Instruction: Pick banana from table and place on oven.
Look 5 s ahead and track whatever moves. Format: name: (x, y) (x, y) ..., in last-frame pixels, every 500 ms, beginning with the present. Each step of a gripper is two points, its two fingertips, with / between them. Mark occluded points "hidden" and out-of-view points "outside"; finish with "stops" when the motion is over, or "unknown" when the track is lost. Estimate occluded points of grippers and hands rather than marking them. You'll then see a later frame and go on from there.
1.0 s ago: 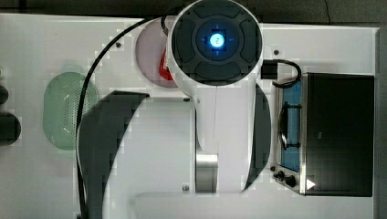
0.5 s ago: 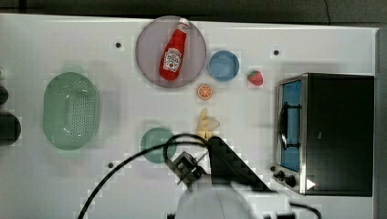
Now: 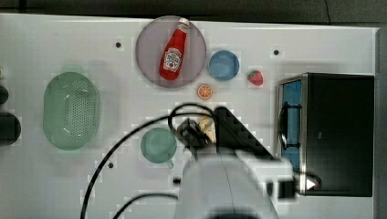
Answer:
peeled yellow banana: (206, 126) hidden hidden hidden hidden hidden hidden hidden hidden (299, 109) (351, 111)
gripper: (226, 161)/(196, 129) (220, 144)/(199, 121) (216, 138)/(197, 118) (209, 147)/(192, 129) (206, 143)/(191, 128) (204, 135)/(198, 129) (205, 126)/(198, 119) (219, 128)/(209, 116) (250, 114)/(240, 100) (296, 132)/(286, 119) (352, 134)/(342, 125)

